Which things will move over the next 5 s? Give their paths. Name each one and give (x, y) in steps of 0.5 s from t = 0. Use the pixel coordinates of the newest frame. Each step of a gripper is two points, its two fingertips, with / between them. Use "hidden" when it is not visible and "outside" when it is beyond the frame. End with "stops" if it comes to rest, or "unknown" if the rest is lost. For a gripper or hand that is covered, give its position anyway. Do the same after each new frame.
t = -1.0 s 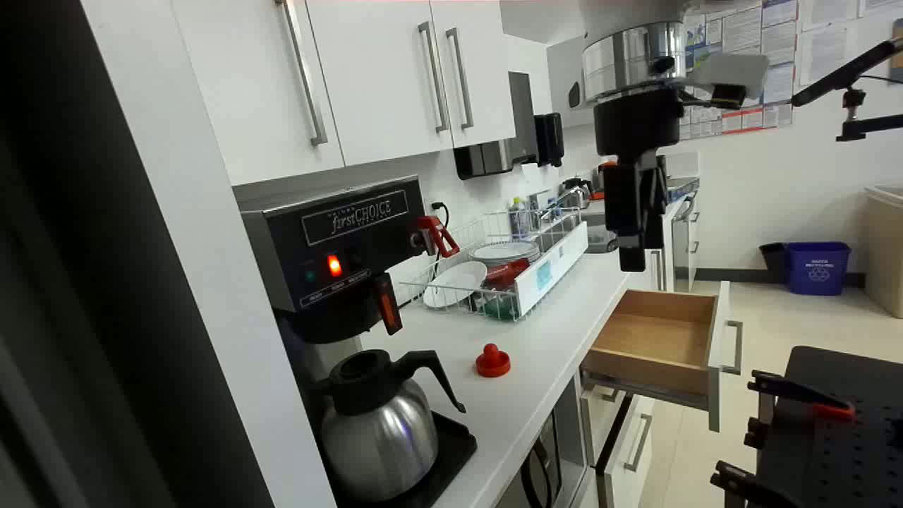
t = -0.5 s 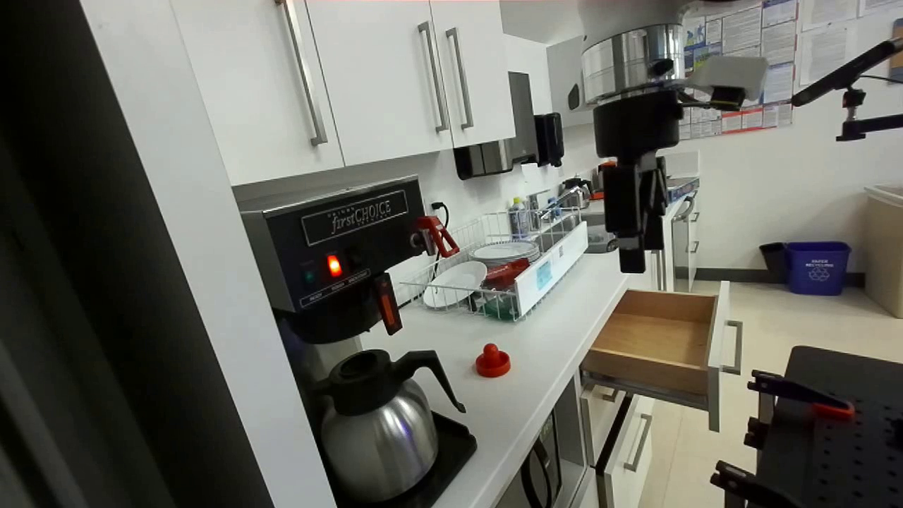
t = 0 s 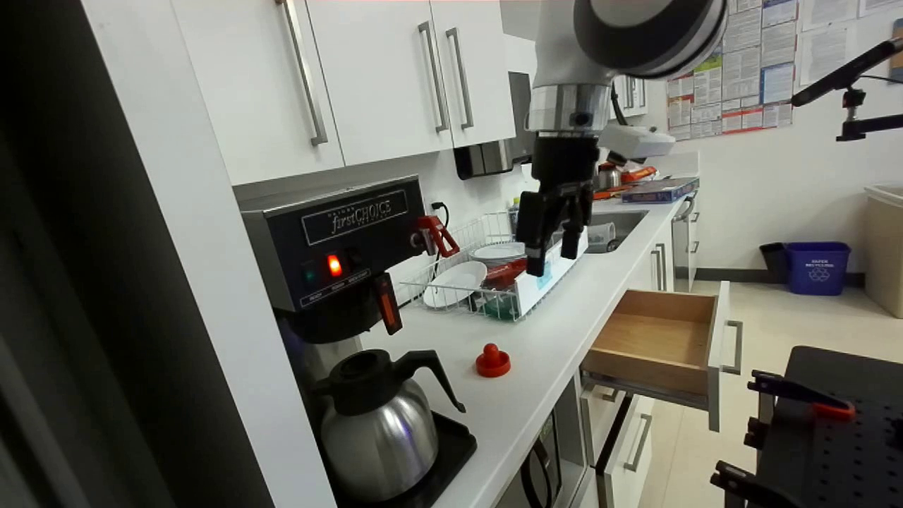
red air hockey pusher: (492, 361) (492, 361) (492, 361) (492, 361) (492, 361) (492, 361) (492, 361) (493, 361) (500, 352) (520, 325) (548, 304)
gripper: (568, 258)/(538, 273) (537, 279)/(507, 297) (535, 270)/(503, 286) (531, 289)/(500, 306) (519, 316)/(489, 335) (512, 328)/(482, 348) (511, 333)/(481, 353) (509, 342)/(486, 358) (503, 349)/(490, 357) (533, 307)/(520, 314) (572, 277)/(558, 283)

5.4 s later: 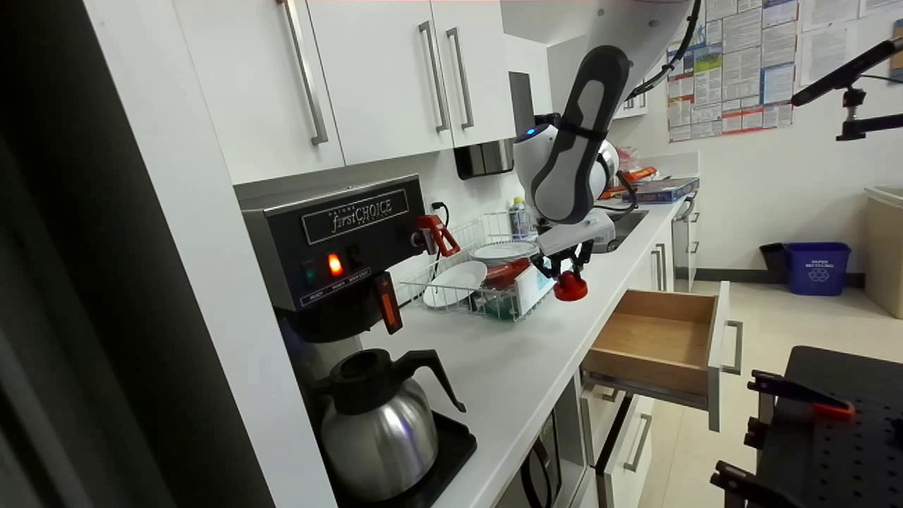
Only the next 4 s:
red air hockey pusher: (570, 288) (605, 290) (641, 305) (648, 308) (657, 315) (666, 330) (660, 342) stops
gripper: (576, 279)/(562, 285) (613, 284)/(599, 288) (648, 299)/(633, 300) (654, 301)/(639, 302) (668, 310)/(653, 310) (676, 324)/(661, 323) (671, 337)/(656, 335) (669, 343)/(654, 341) (675, 329)/(643, 324)

